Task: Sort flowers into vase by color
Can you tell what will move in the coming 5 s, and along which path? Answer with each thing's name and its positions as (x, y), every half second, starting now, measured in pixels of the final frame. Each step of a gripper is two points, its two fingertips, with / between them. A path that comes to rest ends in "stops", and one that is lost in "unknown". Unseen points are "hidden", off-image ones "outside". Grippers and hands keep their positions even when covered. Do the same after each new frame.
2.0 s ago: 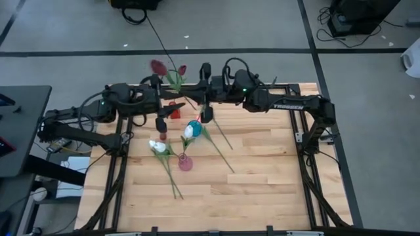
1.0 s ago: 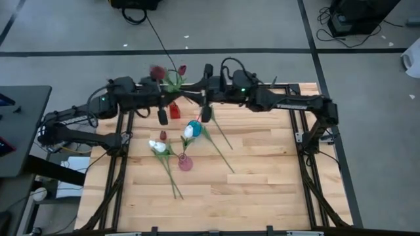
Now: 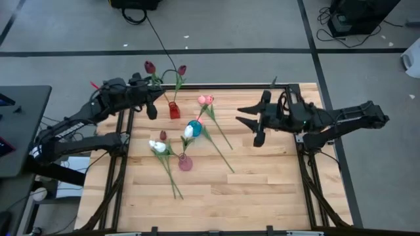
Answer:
dark red tulip: (159, 84) (164, 88) (168, 91) (174, 92) stops
pink tulip: (215, 121) (215, 121) (215, 121) (215, 121) (215, 121) (215, 121) (220, 122) (227, 125) (229, 127) stops
robot's left gripper: (165, 90)/(166, 91) (169, 93)/(169, 93) (172, 99)/(172, 99) (171, 100)/(174, 103) (161, 102)/(164, 107) (158, 102)/(161, 107) (157, 100)/(159, 106) (157, 103)/(158, 109) stops
robot's right gripper: (236, 117)/(237, 110) (231, 128)/(233, 120) (230, 132)/(231, 125) (226, 134)/(228, 127) (221, 135)/(224, 130) (224, 140)/(226, 137) (238, 138)/(238, 138) (245, 123)/(245, 123) (235, 134)/(237, 132) (230, 131)/(232, 128) (229, 130)/(231, 128)

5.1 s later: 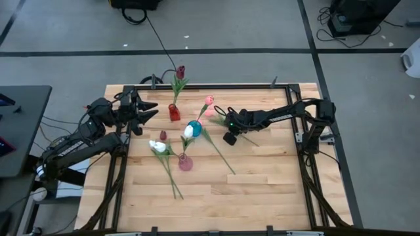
pink tulip: (230, 127) (233, 113) (217, 117) (212, 122) (202, 123) (194, 120) (188, 119) (185, 120) stops
robot's right gripper: (230, 129)/(231, 129) (236, 117)/(236, 117) (221, 114)/(221, 114) (201, 119)/(201, 119) (192, 119)/(192, 119) (188, 115)/(188, 115) (186, 122)/(187, 120) (205, 136)/(206, 132) (210, 145)/(212, 141) (211, 142)/(213, 139) (214, 142)/(215, 140)

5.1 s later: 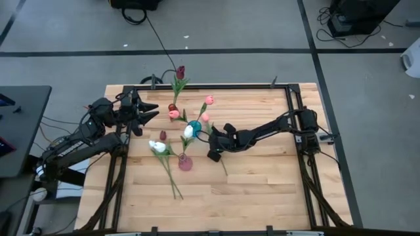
pink tulip: (215, 144) (221, 140) (227, 137) (231, 132) (217, 126) (199, 122) (187, 116) (181, 114) (180, 114) (183, 114) (185, 114)
robot's left gripper: (158, 106)/(159, 112) (158, 106)/(159, 112) (158, 106)/(159, 112) (158, 106)/(159, 112) (158, 105)/(159, 111) (158, 105)/(159, 111) (158, 105)/(159, 111) (158, 105)/(159, 111) (158, 105)/(159, 111) (159, 107)/(159, 112) (160, 114)/(161, 120)
robot's right gripper: (214, 143)/(216, 140) (230, 139)/(230, 139) (242, 145)/(242, 145) (236, 135)/(236, 135) (222, 127)/(222, 127) (192, 123)/(192, 123) (183, 115)/(183, 115) (183, 111)/(183, 111) (182, 113)/(182, 113) (186, 120)/(187, 118) (204, 130)/(206, 124)

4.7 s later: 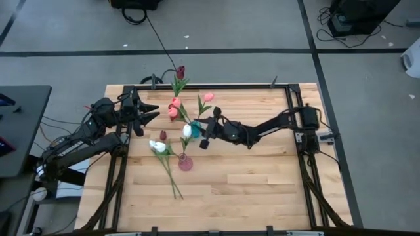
robot's left gripper: (159, 107)/(159, 113) (161, 124)/(161, 128) (156, 113)/(157, 116) (137, 123)/(140, 126) (152, 128)/(155, 132) (150, 140)/(155, 144) (149, 148)/(153, 151) (156, 165)/(161, 168) (162, 172)/(168, 173) (174, 175)/(180, 176) (171, 175)/(177, 177)
robot's right gripper: (191, 124)/(193, 119) (214, 129)/(217, 122) (220, 126)/(222, 119) (223, 122)/(226, 116) (225, 116)/(228, 110) (225, 119)/(228, 113) (226, 125)/(228, 119) (230, 126)/(232, 120) (225, 129)/(227, 122) (224, 131)/(225, 124) (225, 135)/(225, 128)

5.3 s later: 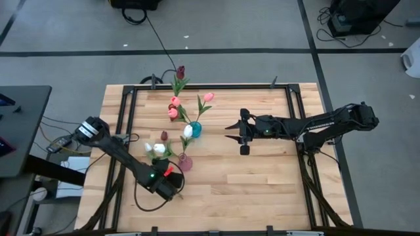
dark red tulip: (167, 164) (167, 165) (158, 169) (156, 173) (156, 173) (155, 175) (155, 176) (155, 176) (154, 176) (152, 172) (148, 167)
white tulip: (163, 170) (165, 168) (156, 173) (153, 176) stops
robot's left gripper: (166, 174)/(172, 176) (164, 176)/(165, 176) (153, 183)/(154, 183) (149, 185)/(152, 186) (153, 176)/(159, 178) (154, 173)/(157, 175) (155, 174)/(156, 174) (152, 172)/(157, 175) (155, 174)/(155, 175) (151, 169)/(151, 169) (148, 171)/(148, 171)

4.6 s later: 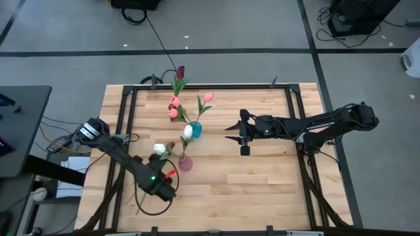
dark red tulip: (151, 171) (149, 164) (152, 149) (150, 129) (148, 108) (158, 96) (165, 91) (165, 82) (168, 81) (171, 85) (173, 87)
robot's left gripper: (152, 170)/(152, 170) (149, 170)/(149, 170) (153, 150)/(153, 150) (151, 125)/(151, 125) (143, 105)/(143, 105) (161, 102)/(161, 102) (160, 90)/(160, 90) (166, 84)/(166, 84) (167, 79)/(167, 79) (170, 91)/(171, 91) (163, 103)/(168, 107)

